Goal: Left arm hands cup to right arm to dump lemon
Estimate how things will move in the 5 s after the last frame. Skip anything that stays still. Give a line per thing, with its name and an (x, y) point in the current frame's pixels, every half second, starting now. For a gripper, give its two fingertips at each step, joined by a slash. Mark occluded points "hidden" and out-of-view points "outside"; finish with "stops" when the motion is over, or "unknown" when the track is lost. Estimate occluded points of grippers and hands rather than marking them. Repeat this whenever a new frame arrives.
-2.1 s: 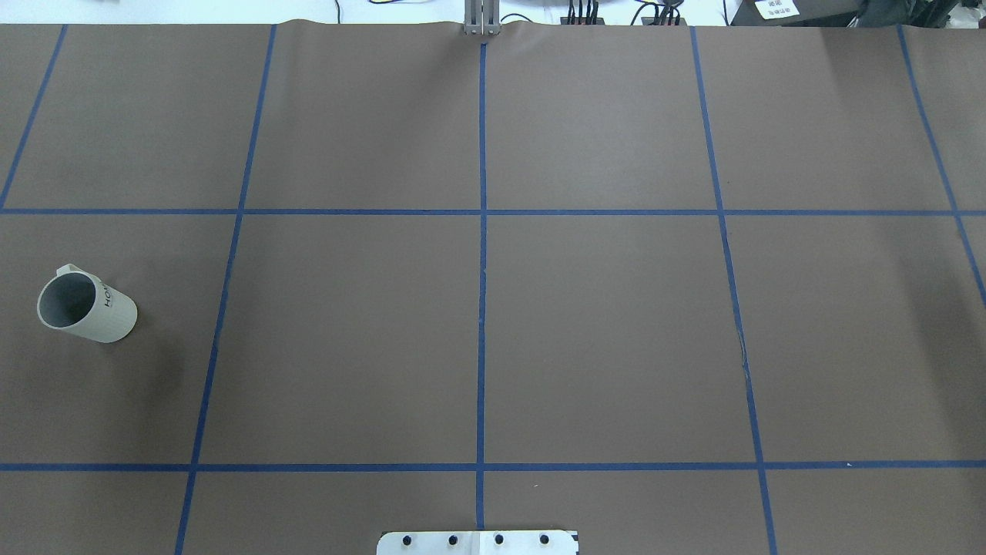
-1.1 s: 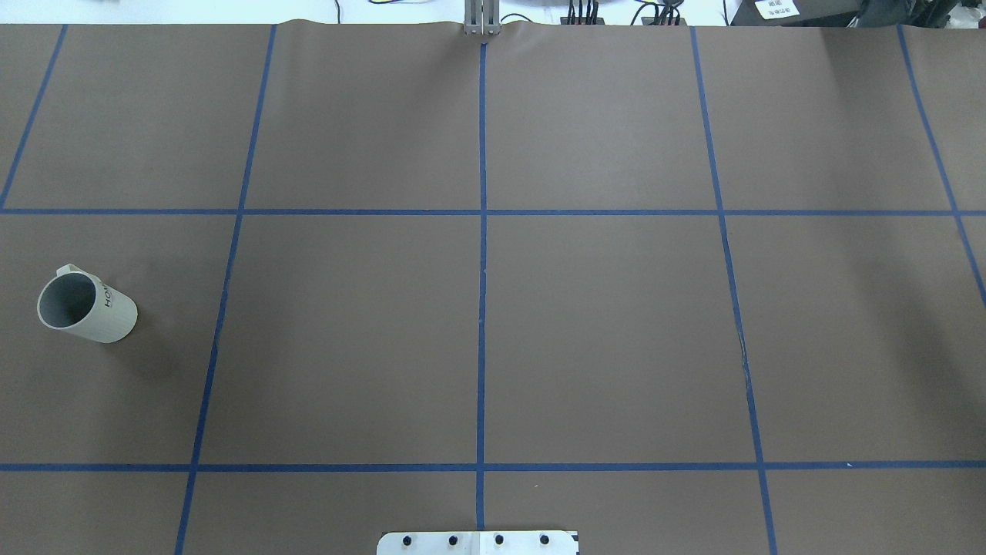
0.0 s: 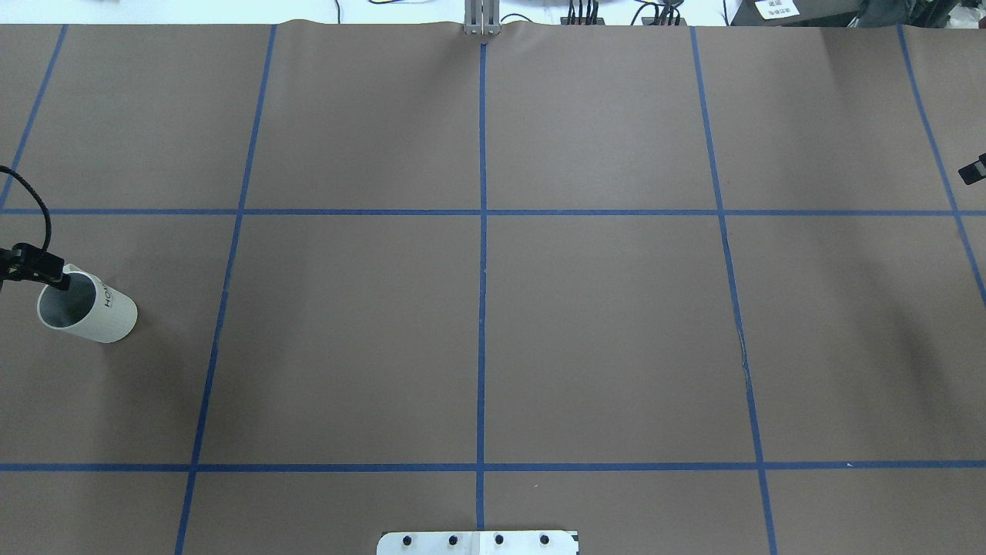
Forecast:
white mug: (88, 305) (88, 305) (89, 305) (100, 299) (149, 247) (213, 176) (277, 121) (336, 123) (395, 126) (448, 130) (480, 143)
robot's left gripper: outside/(52, 287) outside/(52, 293) (20, 296)/(59, 295) (49, 295)/(52, 295) (63, 255)/(65, 255) (144, 175)/(146, 174) (245, 114)/(247, 113) (335, 114)/(337, 113) (383, 109)/(386, 108) (412, 132)/(414, 132) (442, 145)/(445, 144)
robot's right gripper: (951, 183)/outside (950, 181)/outside (950, 181)/outside (949, 178)/outside (921, 152)/(967, 129) (829, 117)/(872, 88) (681, 116)/(729, 82) (560, 157)/(608, 120) (494, 195)/(544, 155) (483, 206)/(534, 165) (489, 200)/(540, 160)

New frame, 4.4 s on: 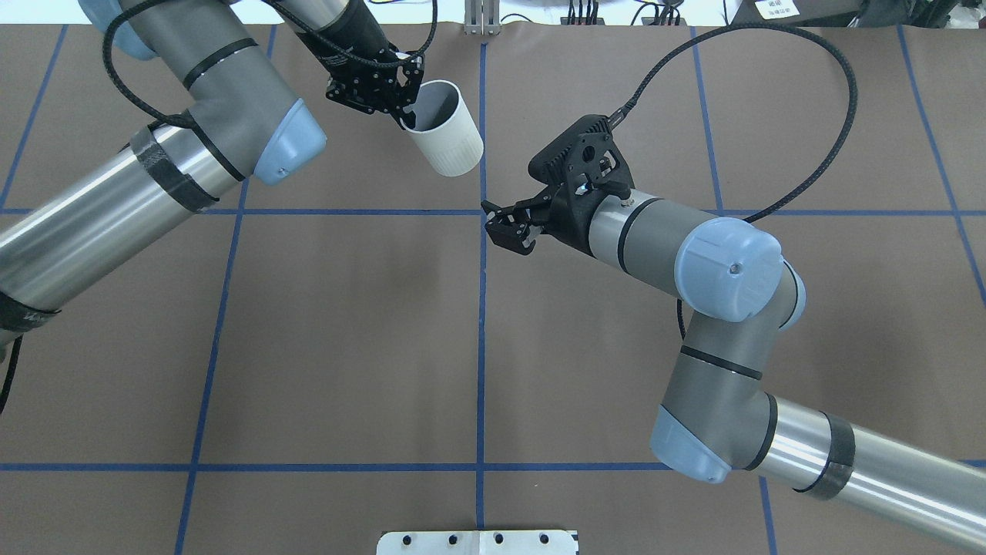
white mug: (442, 128) (474, 140) (495, 151) (502, 154) (507, 156) (512, 160) (517, 157) (522, 154) (565, 148) (700, 138) (859, 128)
robot's left gripper: (406, 128)/(408, 127) (435, 143)/(438, 143) (457, 153)/(460, 152) (465, 157)/(467, 157) (471, 164)/(473, 163) (478, 169)/(481, 168) (481, 173)/(490, 171) (455, 173)/(519, 157) (411, 120)/(476, 98) (368, 105)/(430, 82) (350, 106)/(411, 82)
robot's right gripper: (483, 205)/(533, 164) (489, 201)/(540, 160) (488, 199)/(539, 159) (488, 198)/(539, 158) (488, 198)/(539, 157) (488, 198)/(539, 157) (488, 196)/(535, 160) (489, 197)/(535, 161) (523, 184)/(570, 150) (640, 172)/(691, 143) (801, 159)/(851, 146)

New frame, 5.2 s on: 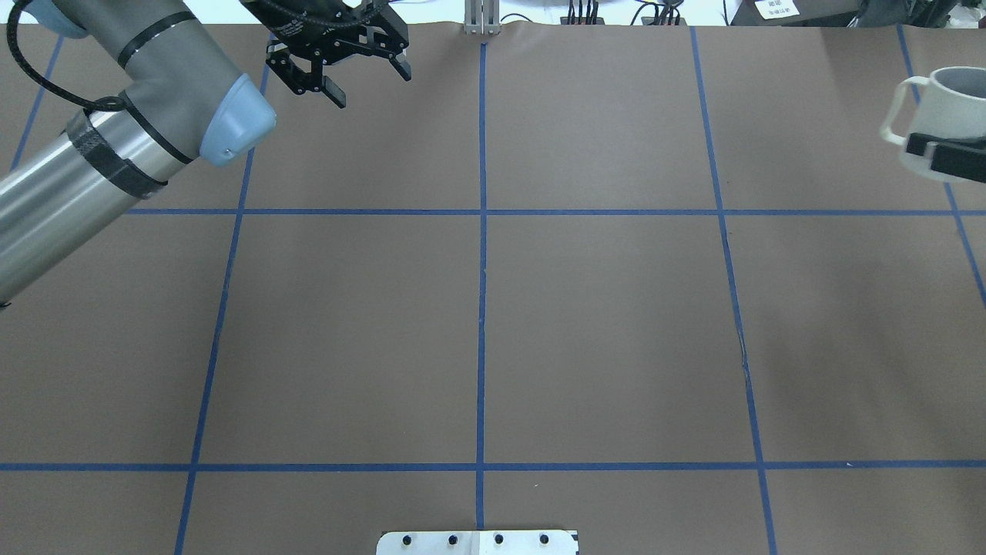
robot's left gripper: (345, 104)/(405, 80) (333, 89)/(393, 64) (328, 81)/(388, 56) (326, 79)/(387, 54) (326, 77)/(387, 51) (326, 74)/(387, 49) (326, 72)/(387, 47) (324, 68)/(384, 47) (325, 65)/(387, 45) (336, 61)/(398, 42) (339, 58)/(402, 39)
robot's right gripper: (895, 146)/(942, 138) outside outside outside outside outside outside outside outside outside outside

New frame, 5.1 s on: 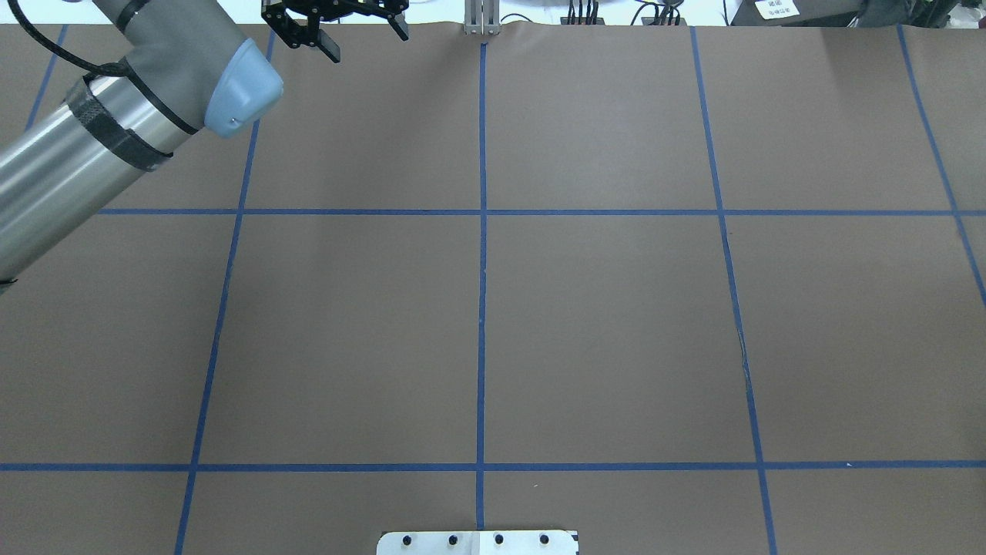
white mug: hidden hidden hidden hidden hidden hidden (907, 12) (769, 11) (685, 39) (601, 67) (524, 94)
robot's left gripper: (339, 58)/(403, 39) (339, 58)/(403, 39) (340, 60)/(403, 41) (343, 66)/(405, 47) (341, 69)/(403, 51) (336, 74)/(397, 56) (333, 77)/(394, 60) (318, 81)/(378, 68) (330, 70)/(391, 50) (371, 51)/(432, 16) (391, 64)/(452, 28)
robot's right gripper: outside outside outside outside outside outside (898, 29)/(950, 19) (729, 42)/(788, 17) (625, 70)/(681, 41) (559, 98)/(615, 67) (509, 128)/(565, 98)

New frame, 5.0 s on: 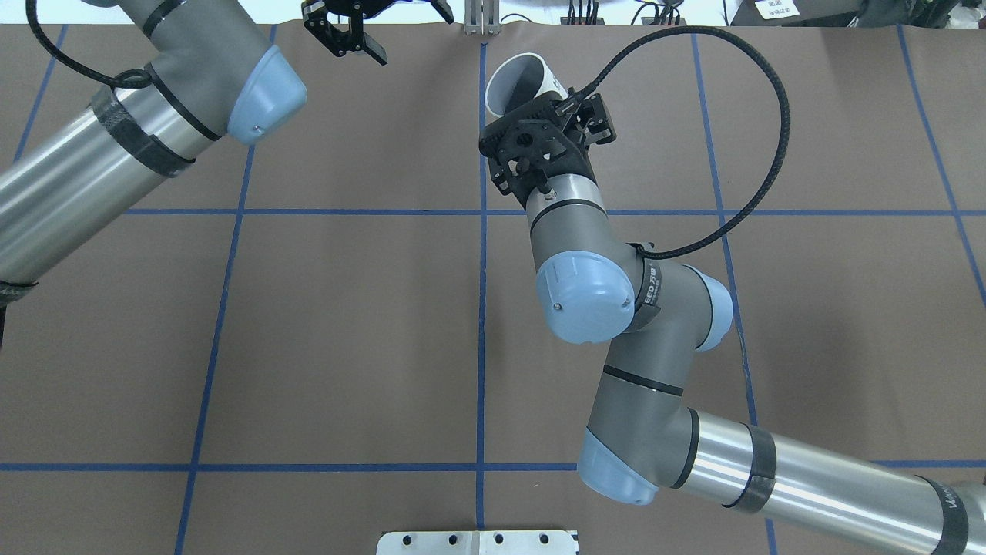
white mug: (525, 93) (516, 101) (513, 99) (513, 97) (513, 97) (513, 97) (516, 100) (516, 102) (506, 86) (485, 49) (391, 9)
robot's left gripper: (388, 61)/(450, 25) (419, 99)/(480, 67) (437, 118)/(493, 92) (453, 122)/(495, 102) (464, 131)/(498, 116) (474, 133)/(495, 125) (481, 137)/(493, 132) (483, 137)/(488, 135) (471, 113)/(476, 110) (448, 64)/(452, 61) (353, 2)/outside

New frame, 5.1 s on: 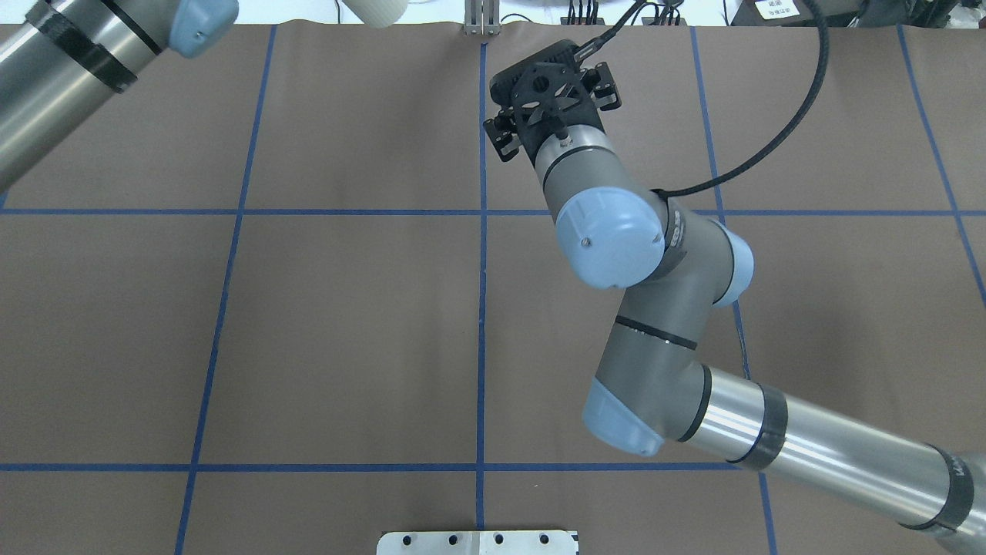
white mug: (373, 2) (236, 2) (101, 37) (74, 104) (75, 179) (75, 254) (80, 286) (81, 293) stops
robot's left gripper: outside outside (42, 19)/(46, 20) (27, 127)/(32, 127) (11, 224)/(16, 224) (23, 270)/(28, 270) (36, 293)/(40, 293) (32, 288)/(63, 291) outside/(26, 223) outside outside
robot's right gripper: (503, 103)/(567, 71) (529, 66)/(593, 45) (601, 46)/(666, 41) (751, 16)/(821, 18) (881, 60)/(957, 49) (926, 138)/outside (916, 152)/outside (922, 145)/outside (959, 134)/outside outside outside

